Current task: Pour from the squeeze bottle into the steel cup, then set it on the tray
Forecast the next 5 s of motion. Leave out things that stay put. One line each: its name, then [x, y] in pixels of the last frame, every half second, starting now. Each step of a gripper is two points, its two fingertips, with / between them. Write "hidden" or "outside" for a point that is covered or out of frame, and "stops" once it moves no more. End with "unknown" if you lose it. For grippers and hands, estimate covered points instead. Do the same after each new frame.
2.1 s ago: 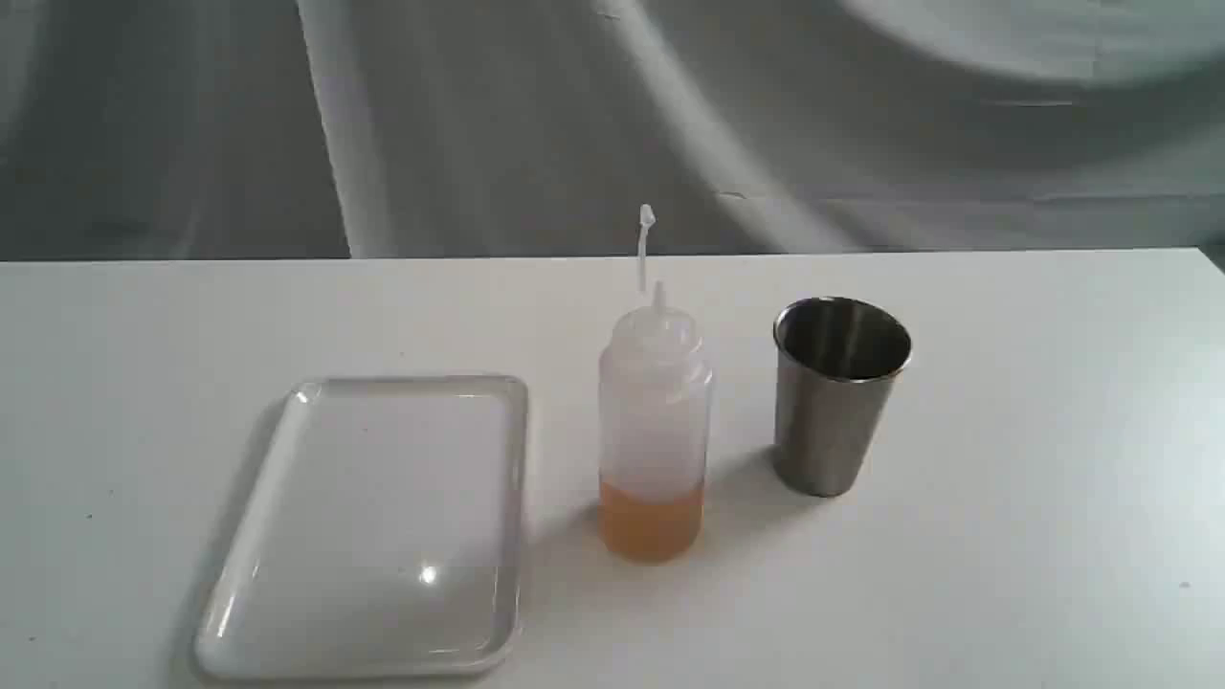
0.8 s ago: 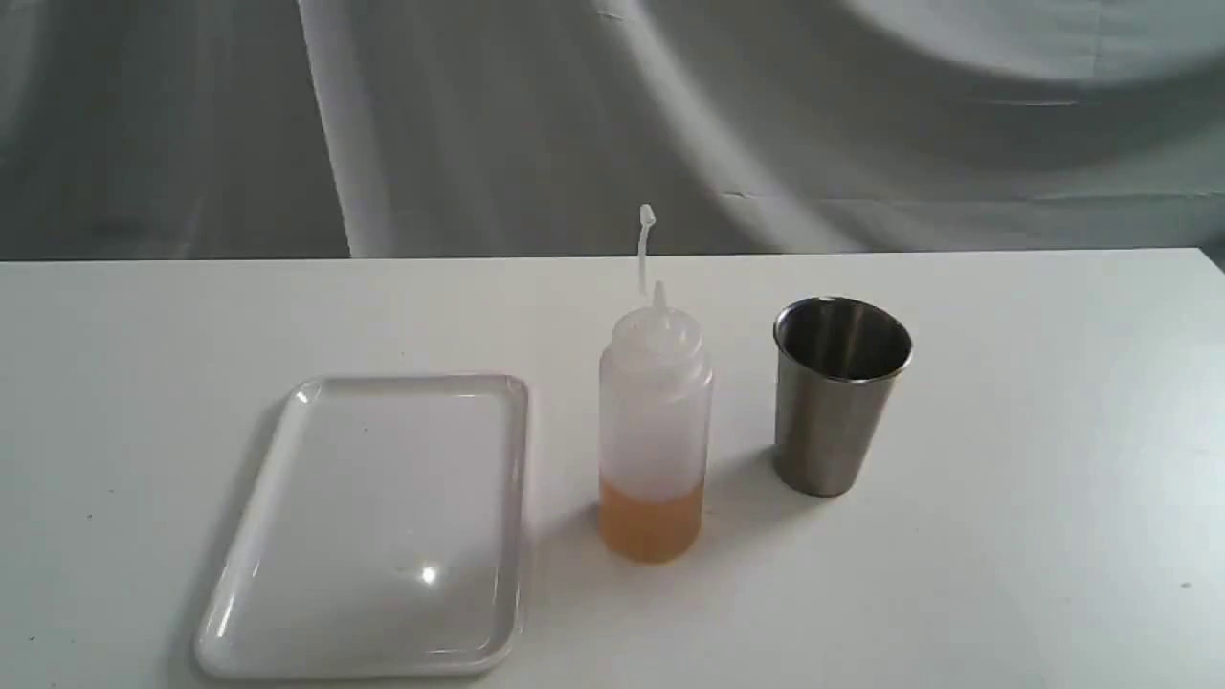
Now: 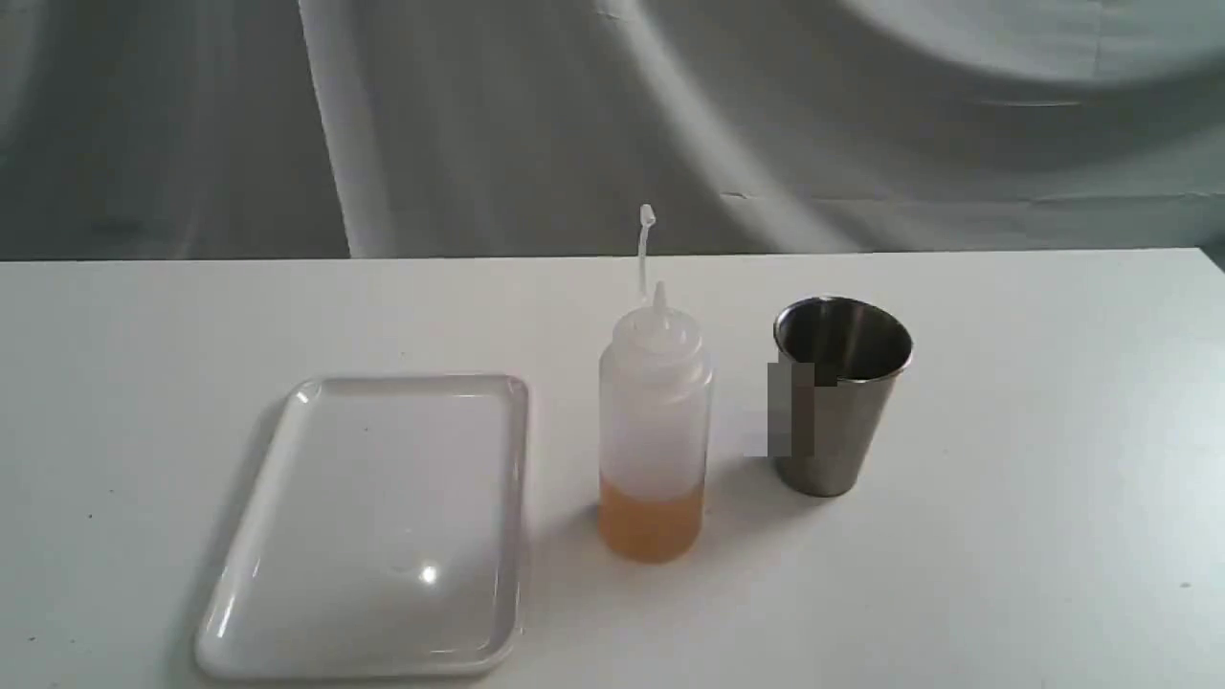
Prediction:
robot's right gripper: outside outside [1009, 166]/[1009, 166] [870, 130]/[870, 130] [691, 330]/[691, 330] [702, 481]/[702, 481] [706, 496]/[706, 496] [700, 489]/[710, 485] [640, 518]/[762, 464] [622, 500]/[745, 450] [623, 490]/[747, 444]

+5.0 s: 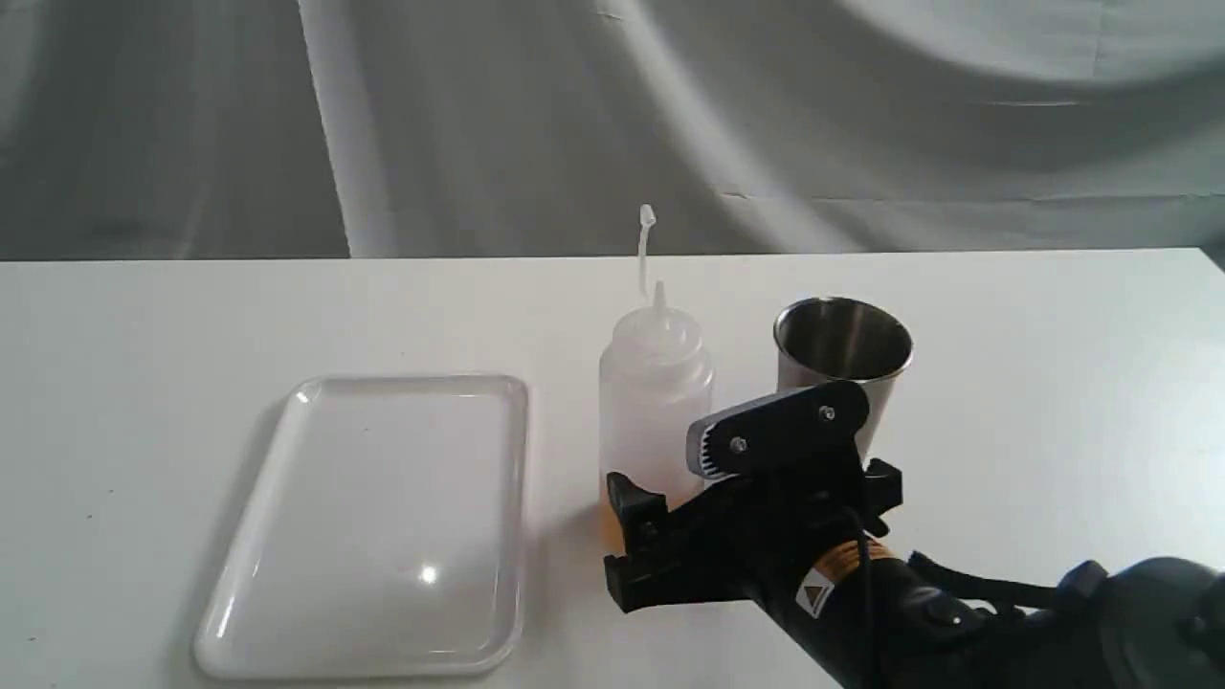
translucent squeeze bottle with amber liquid: [655, 433] [655, 433] [643, 433] [640, 430] [637, 427] [667, 353] [725, 172] [997, 91] [1138, 73] [1170, 52] [1142, 79]
robot's right gripper: [623, 490]/[747, 444] [606, 485]/[728, 440] [579, 492]/[697, 452] [587, 480]/[702, 444] [593, 476]/[697, 444] [599, 440]/[693, 407] [671, 229]/[785, 198] [947, 129]/[1088, 94] [1102, 104]/outside [1132, 41]/outside [1107, 99]/outside

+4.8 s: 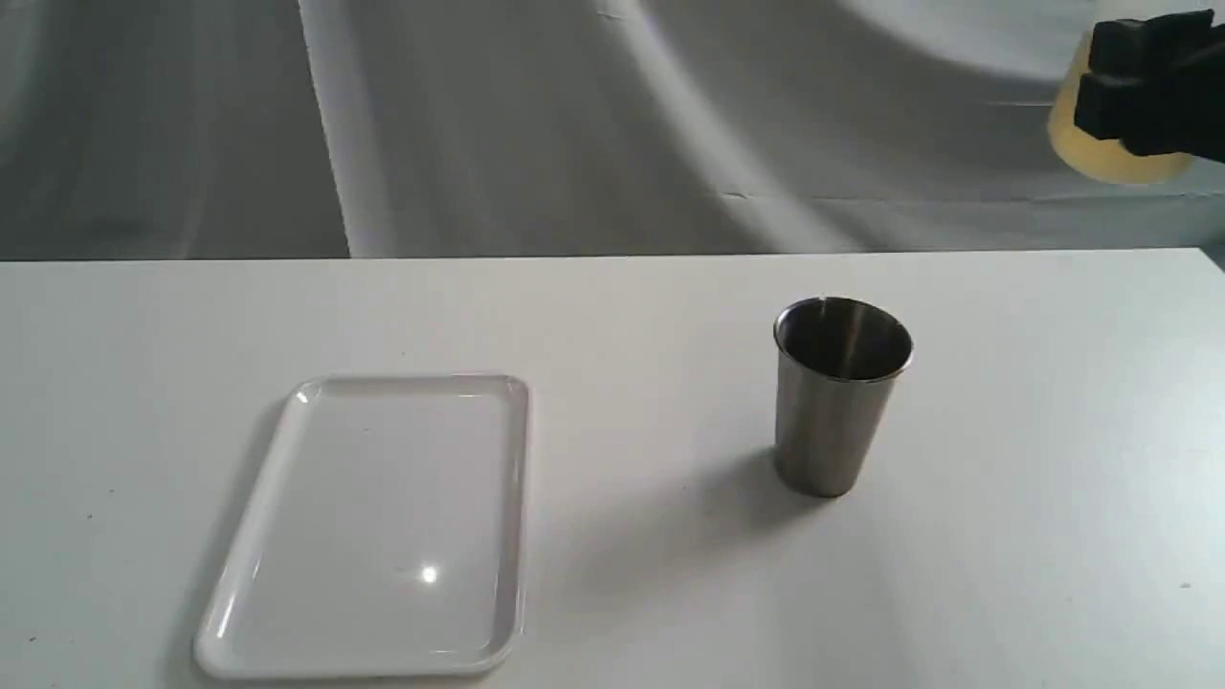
translucent squeeze bottle with amber liquid: [1152, 34] [1128, 147] [1166, 172] [1168, 174] [1093, 227] [1060, 273] [1053, 281] [1051, 268] [1048, 281] [1052, 296] [1058, 300]
robot's right gripper: [1115, 41]/outside [1059, 211]/[1184, 181] [1105, 214]/outside [1113, 204]/outside [1065, 302]/[1165, 225] [1065, 338]/[1148, 251] [1067, 350]/[1136, 258] [1072, 341]/[1130, 243] [1069, 357]/[1115, 258] [1085, 353]/[1121, 251] [1100, 352]/[1120, 248]

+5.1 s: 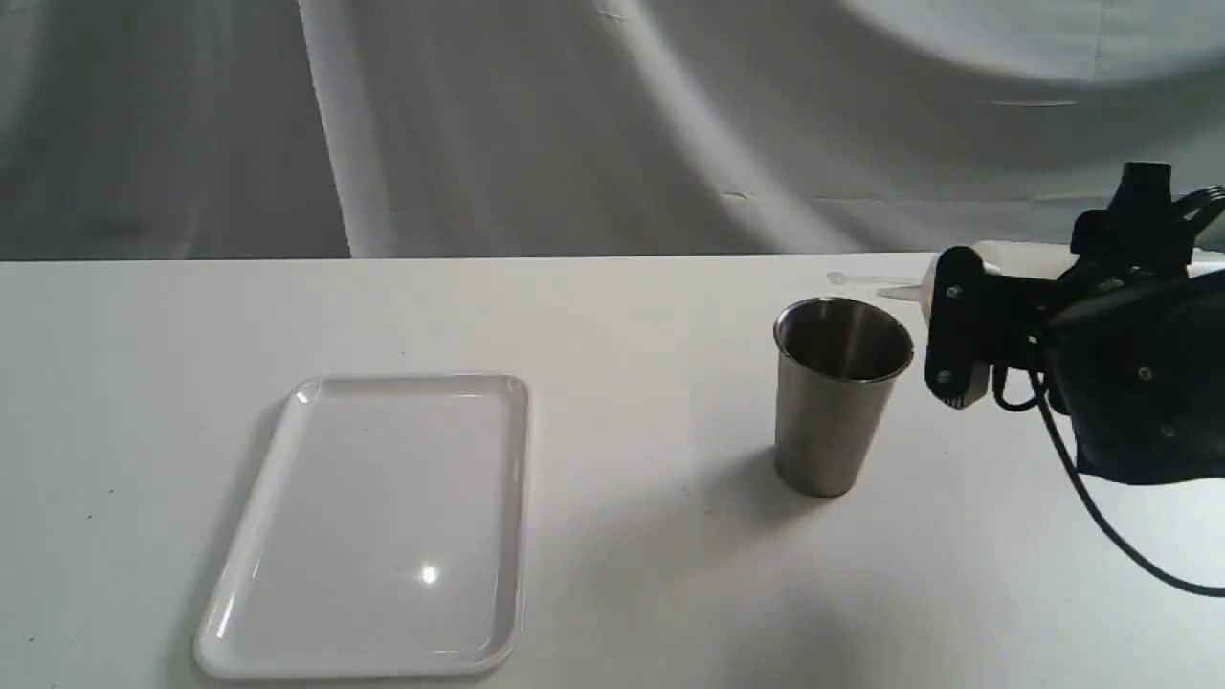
translucent squeeze bottle with amber liquid: [1059, 300] [1060, 283] [1064, 274] [1066, 256] [1068, 214] [1072, 216] [1072, 216] [1072, 216] [1074, 214] stops
robot's right gripper: [1104, 351]/[1121, 247] [1108, 327]/[1117, 222] [1127, 318]/[1119, 213] [1138, 313]/[1127, 207] [1144, 252]/[1121, 145] [1150, 251]/[1115, 147] [1151, 251]/[1114, 148] [1153, 250]/[1112, 148] [1155, 250]/[1111, 149] [1136, 253]/[1129, 144] [1094, 285]/[1180, 200]

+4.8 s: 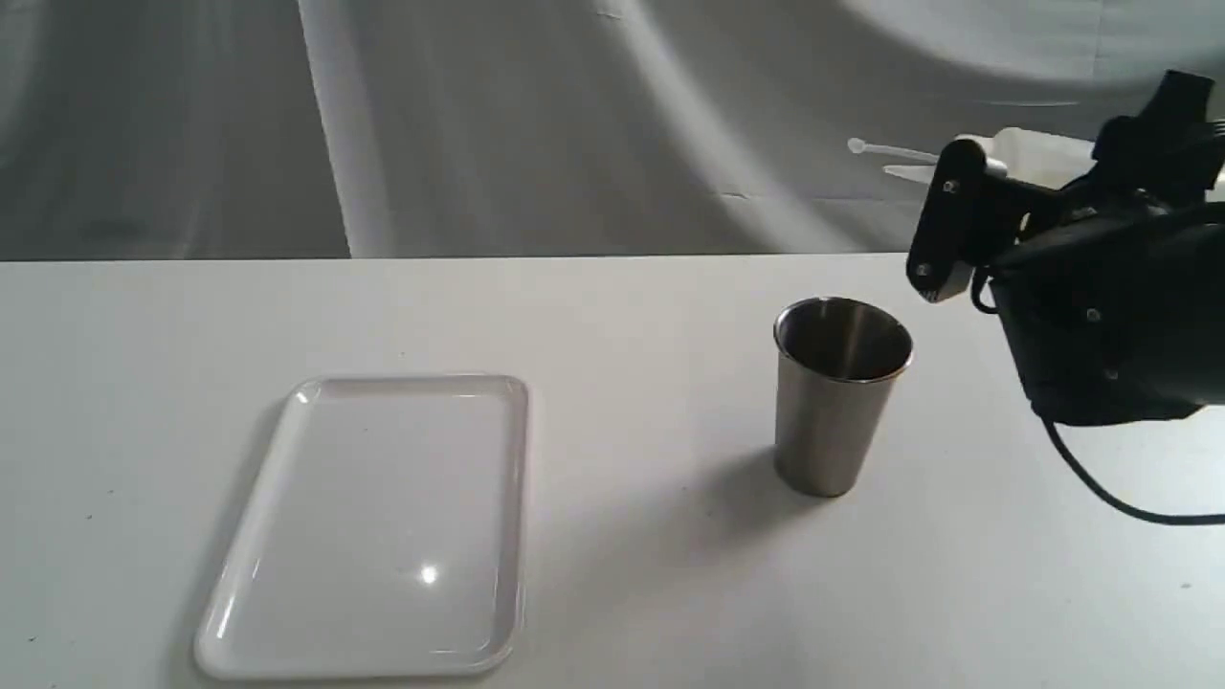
translucent squeeze bottle with amber liquid: [1076, 197] [1078, 216] [1081, 235] [1086, 249] [1008, 173] [884, 66] [703, 48] [493, 105] [367, 260] [364, 371] [346, 403]
robot's right gripper: [1112, 260]/[1161, 155] [1028, 309]/[1144, 270] [1005, 319]/[1124, 302] [1029, 279]/[1156, 274] [1041, 225]/[1175, 226] [885, 92]/[1006, 77] outside [434, 143]/[531, 101] [343, 321]/[430, 274] [336, 425]/[419, 373] [319, 458]/[400, 404]

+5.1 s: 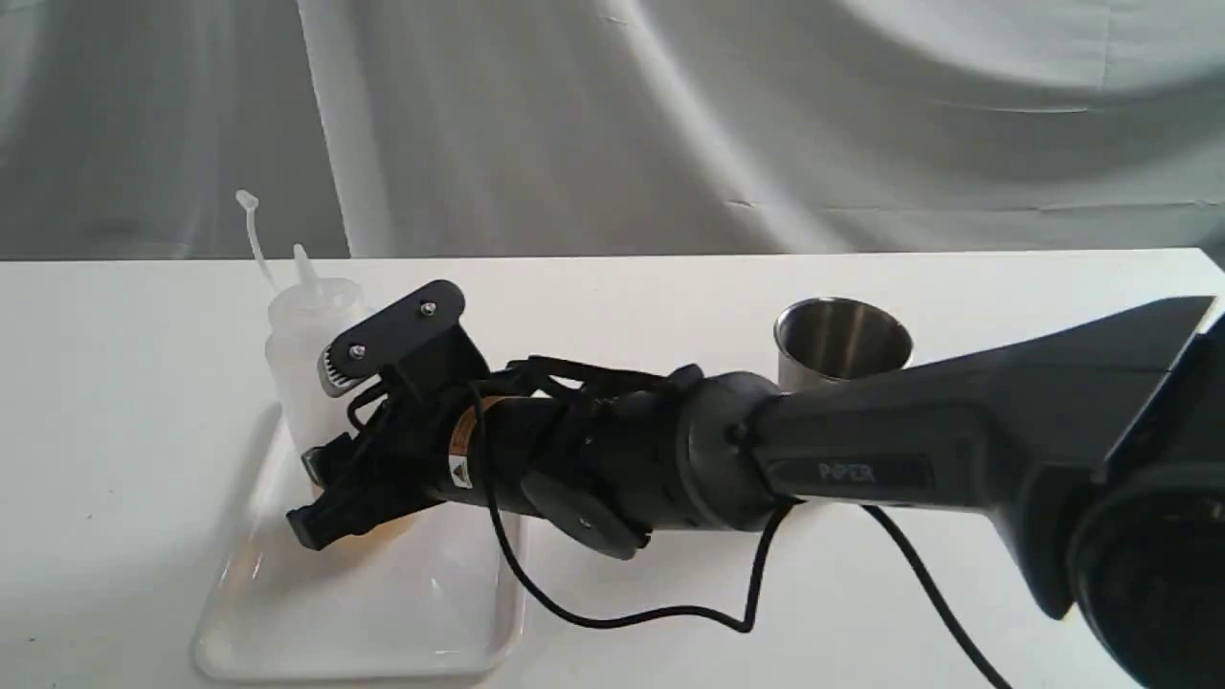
robot's right gripper: [319, 463]/[400, 409] [313, 478]/[392, 420] [315, 486]/[400, 422] [295, 482]/[413, 396] [253, 246]/[406, 166] [417, 191]/[528, 128] [689, 187]/[691, 186] [761, 189]/[761, 189] [859, 147]/[859, 147] outside outside

